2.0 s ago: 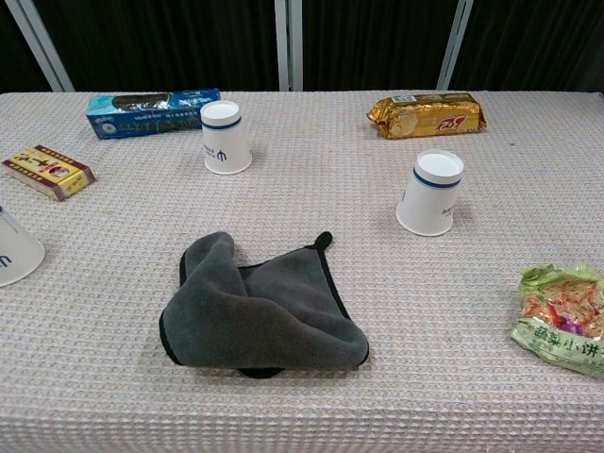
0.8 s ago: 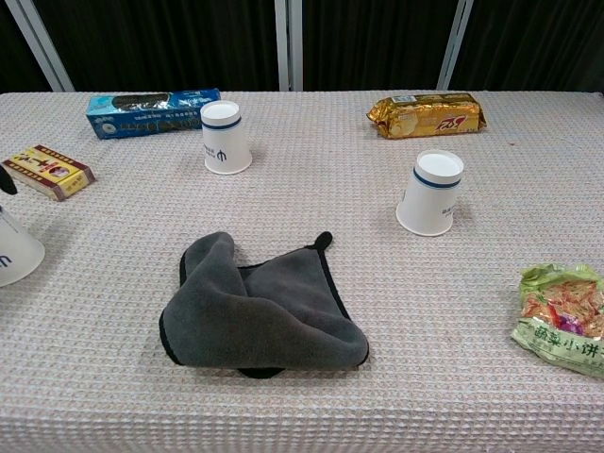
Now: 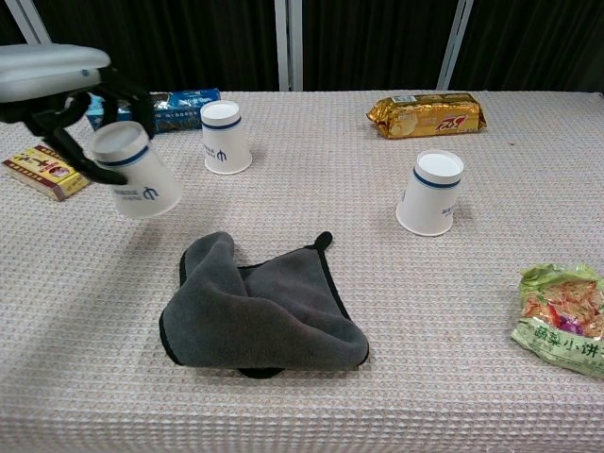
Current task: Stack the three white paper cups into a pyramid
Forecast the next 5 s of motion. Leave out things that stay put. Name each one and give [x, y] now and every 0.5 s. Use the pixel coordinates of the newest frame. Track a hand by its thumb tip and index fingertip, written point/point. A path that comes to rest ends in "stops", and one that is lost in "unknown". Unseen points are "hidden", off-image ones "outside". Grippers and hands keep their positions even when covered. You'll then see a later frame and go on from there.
white paper cup with blue stripe: [136, 171] [180, 187] [201, 194] [201, 194] [201, 194] [201, 194] [201, 194] [201, 197] stops
white paper cup with blue stripe: [226, 139] [226, 139] [226, 139] [226, 139] [226, 139] [226, 139] [227, 135] [239, 127] [279, 157] [281, 183] [260, 196]
left robot hand: [125, 180]/[151, 135] [168, 198]/[202, 149] [168, 186]/[209, 122] [17, 180]/[33, 89] outside outside outside outside outside outside outside
right robot hand: outside outside outside [413, 109]/[356, 15] [293, 120]/[233, 53] [244, 144]/[202, 104] [229, 136]/[200, 109] [244, 127]/[213, 105] [290, 157]/[253, 137] [291, 183]/[254, 164] [269, 197]/[233, 177]

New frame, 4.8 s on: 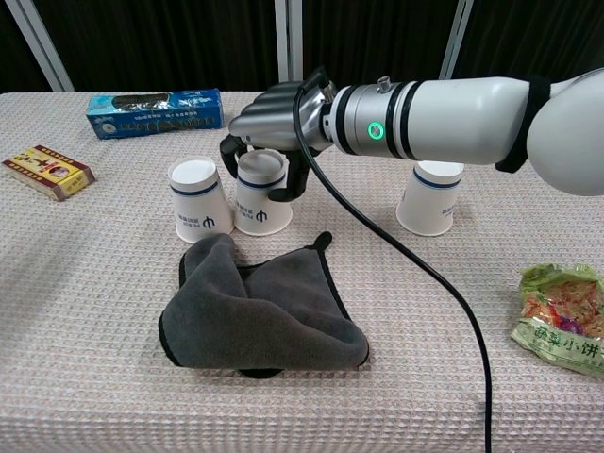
white paper cup with blue stripe: [430, 193] [430, 193] [430, 193] [430, 193] [430, 193] [389, 150] [308, 103] [213, 126] [205, 133] [203, 129] [211, 131]
right robot hand: [271, 195]/[235, 176] [264, 200]/[229, 181] [288, 185]/[223, 130] [404, 169]/[335, 93] [463, 184]/[407, 125] [411, 154]/[364, 109] [324, 106]/[281, 64] [223, 128]/[174, 92] [215, 135]/[166, 99] [216, 130]/[164, 96] [224, 133]/[168, 95]

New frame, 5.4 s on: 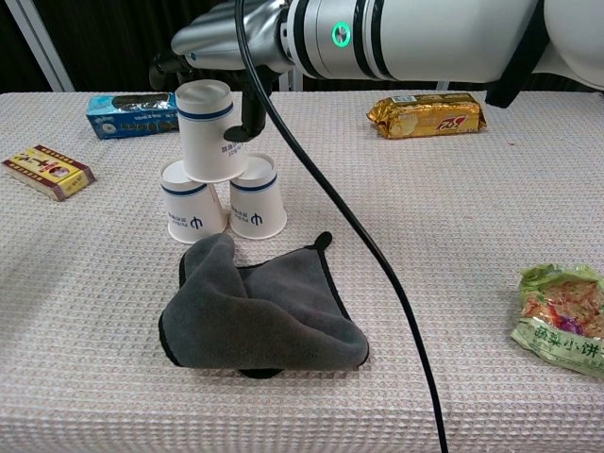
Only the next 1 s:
right robot hand: [226, 136]/[156, 87] [339, 42]/[302, 0] outside

